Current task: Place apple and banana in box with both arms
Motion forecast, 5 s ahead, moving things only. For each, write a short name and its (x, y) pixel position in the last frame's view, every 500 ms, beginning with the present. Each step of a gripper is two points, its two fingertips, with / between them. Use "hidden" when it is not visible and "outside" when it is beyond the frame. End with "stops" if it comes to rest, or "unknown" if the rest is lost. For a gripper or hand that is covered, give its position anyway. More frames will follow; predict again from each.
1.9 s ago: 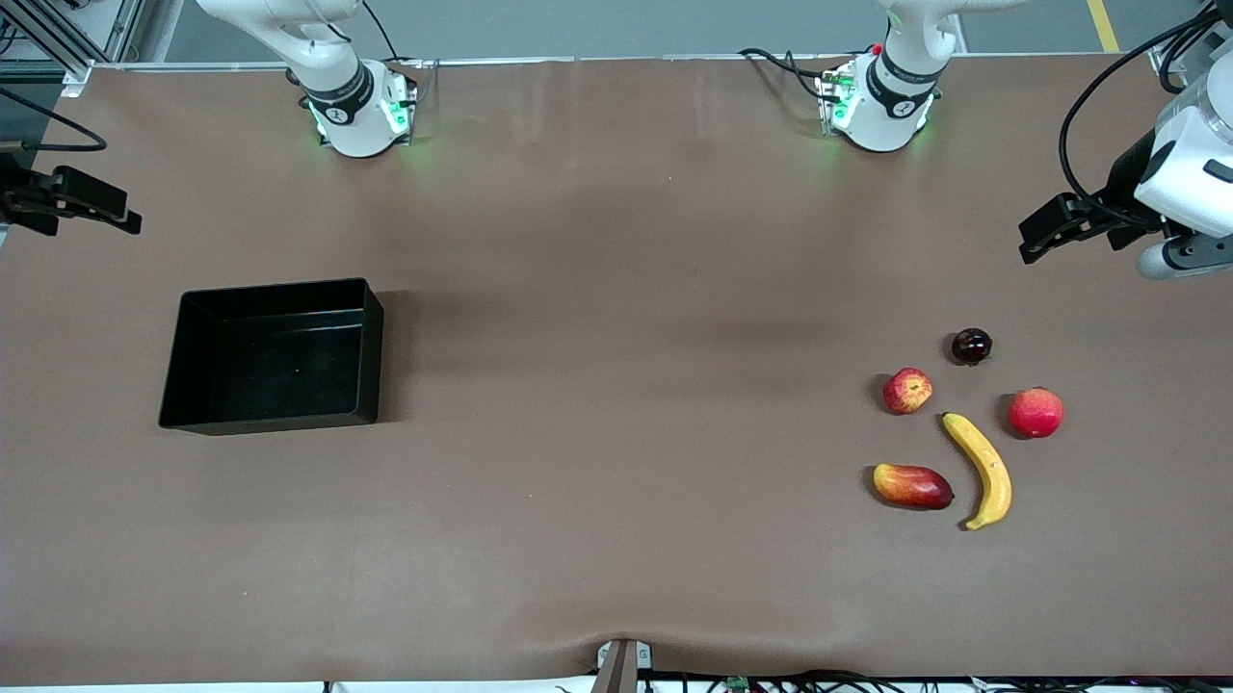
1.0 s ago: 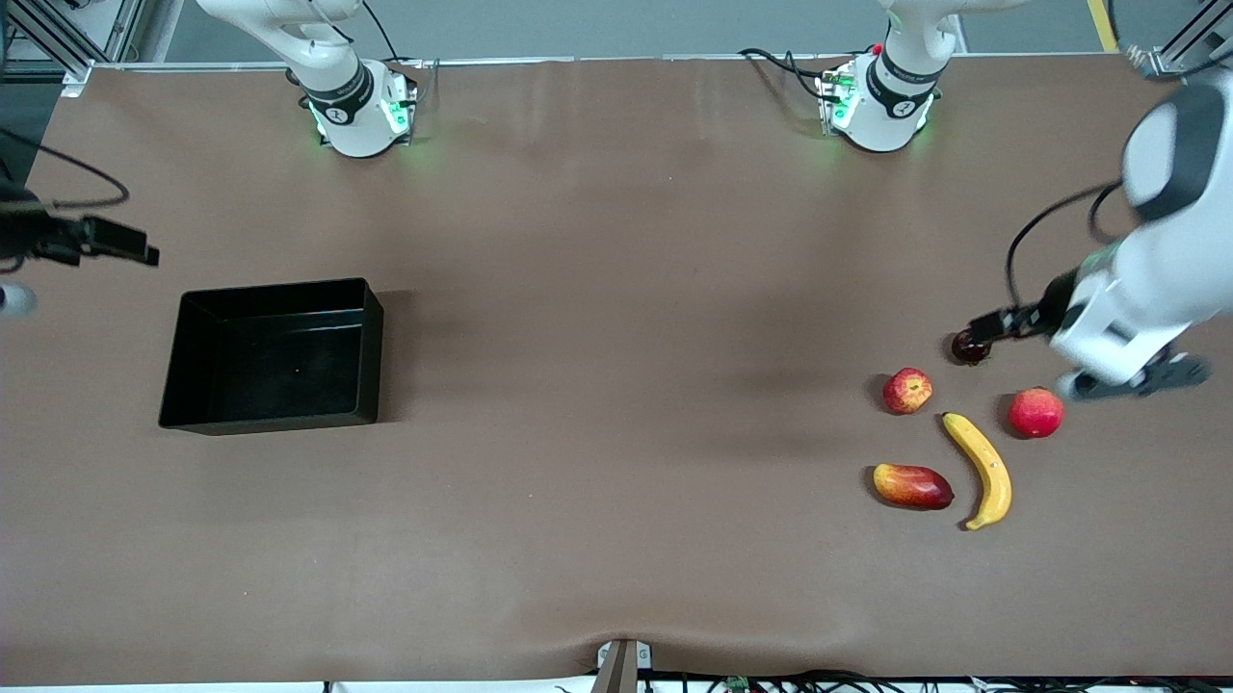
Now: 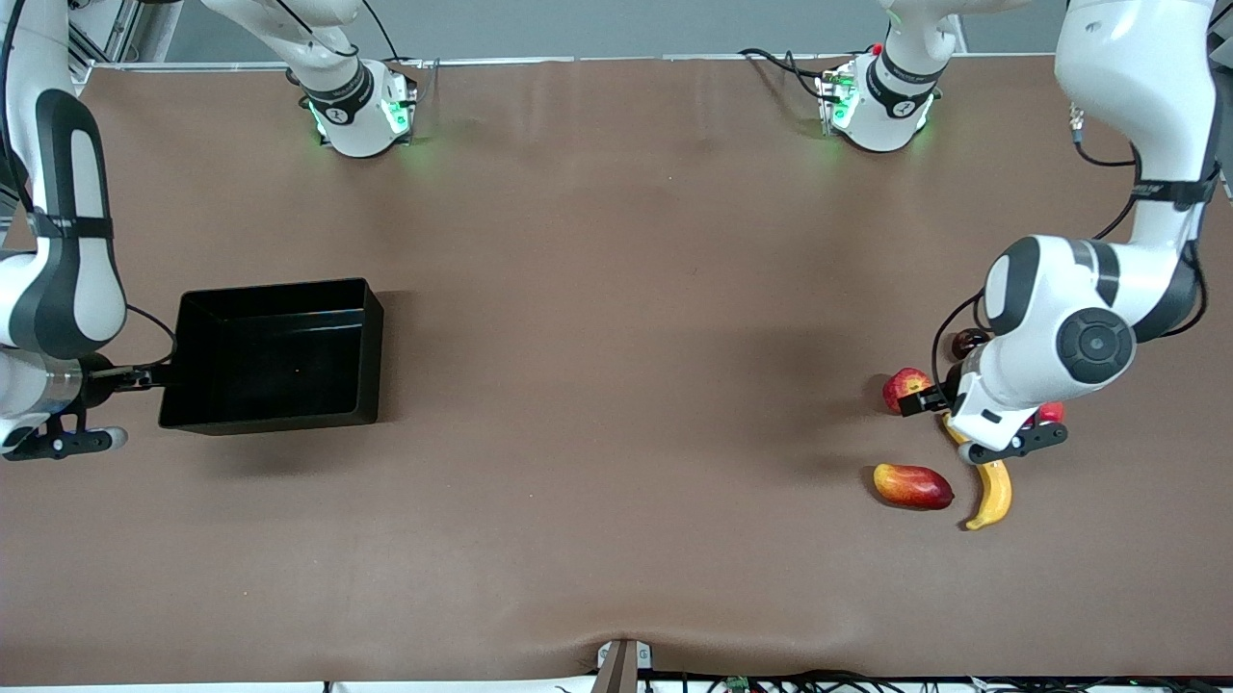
black box: (272, 356) (268, 357) (264, 358) (288, 354) (350, 346) (412, 337) (507, 337) (602, 337) (661, 337) stops
red-yellow apple: (907, 391) (907, 391) (907, 391) (908, 390) (910, 389) (911, 387) (916, 381) (920, 375) (923, 372) hidden hidden
robot's left gripper: (908, 408)/(963, 393) (904, 411)/(954, 394) (889, 403)/(938, 388) (879, 403)/(925, 389) (882, 407)/(916, 398) (890, 397)/(929, 388) (897, 387)/(937, 377) (902, 382)/(943, 371) (894, 384)/(935, 372) (797, 353)/(836, 338) (680, 316)/(719, 308)
robot's right gripper: (116, 383)/(177, 377) (137, 388)/(192, 377) (159, 377)/(187, 370) (176, 367)/(179, 367) (199, 351)/(201, 350) (316, 346)/(319, 346) (458, 338)/(461, 338) (549, 341)/(552, 341) (554, 347)/(574, 348) (422, 354)/(481, 352) (249, 354)/(313, 352)

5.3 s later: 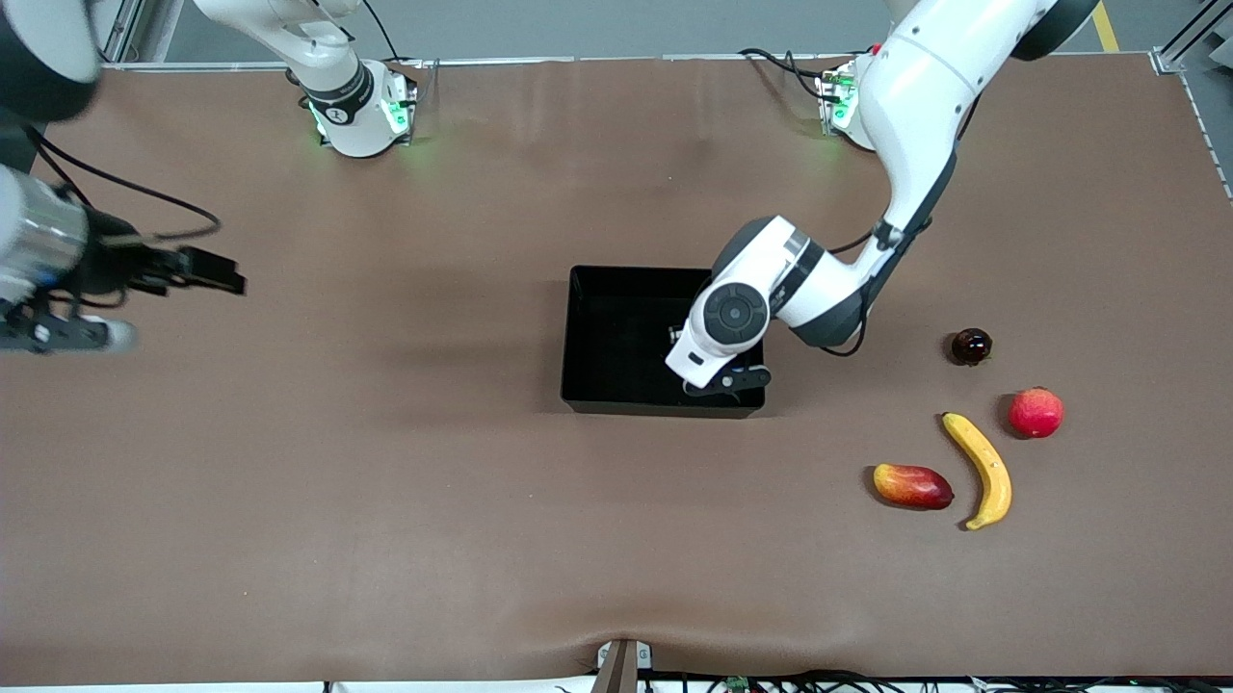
yellow banana: (984, 468) (984, 468) (984, 468) (984, 468) (984, 468) (984, 468) (984, 468) (984, 468) (990, 471) (985, 468) (896, 435)
robot's left gripper: (688, 334)/(725, 329) (682, 337)/(720, 331) (730, 370)/(785, 354) (953, 432)/(1007, 411) (985, 463)/(1035, 439) (976, 467)/(1019, 436) (969, 460)/(1005, 431) (958, 455)/(988, 433) (964, 452)/(980, 440) (981, 450)/(998, 438) (876, 413)/(894, 399)
robot's right gripper: (170, 289)/(241, 288) (105, 243)/(178, 240) (95, 236)/(172, 232) (85, 236)/(162, 232) (86, 236)/(164, 232) (80, 236)/(157, 233) (81, 237)/(158, 233) (82, 240)/(159, 237) (84, 246)/(161, 243) (95, 251)/(171, 248) (96, 252)/(172, 248)

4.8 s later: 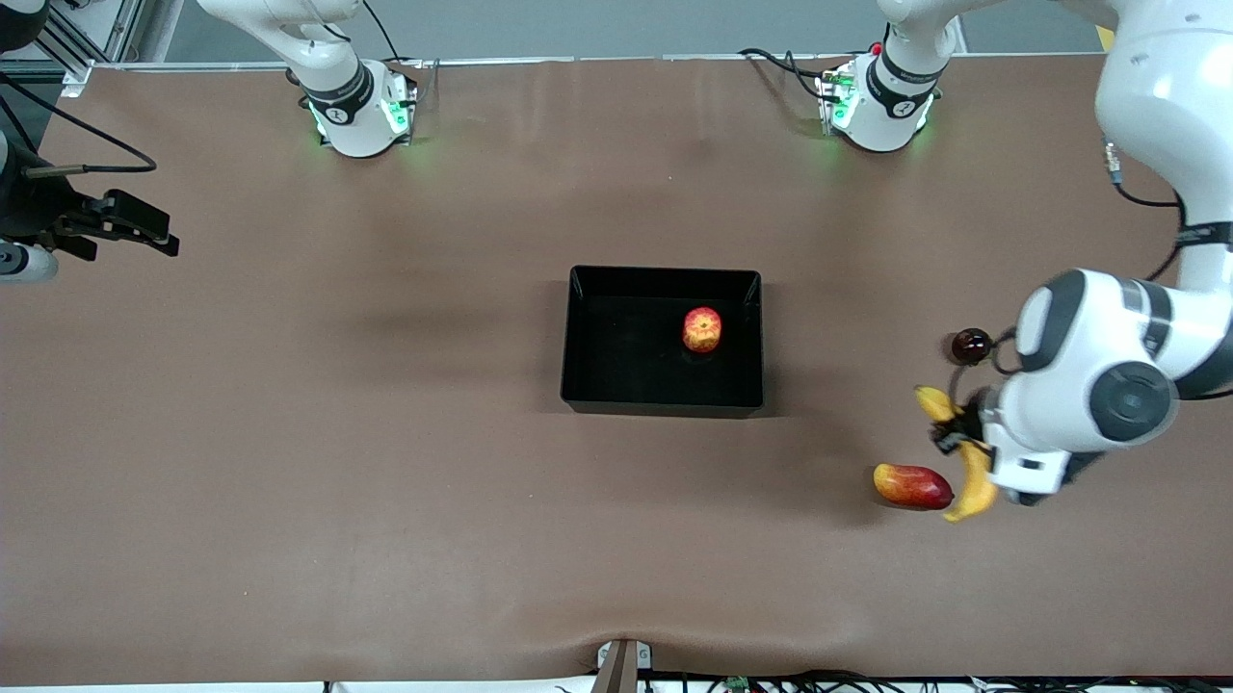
yellow banana: (963, 452) (778, 397) (654, 355) (625, 349) stops
robot's left gripper: (935, 427)/(953, 414) (754, 368)/(774, 356) (623, 323)/(642, 316) (616, 327)/(635, 320) (623, 327)/(641, 321) (627, 355)/(659, 343) (713, 383)/(772, 362) (873, 374)/(943, 354) (939, 324)/(1021, 311) (969, 272)/(1053, 266) (989, 237)/(1072, 230)

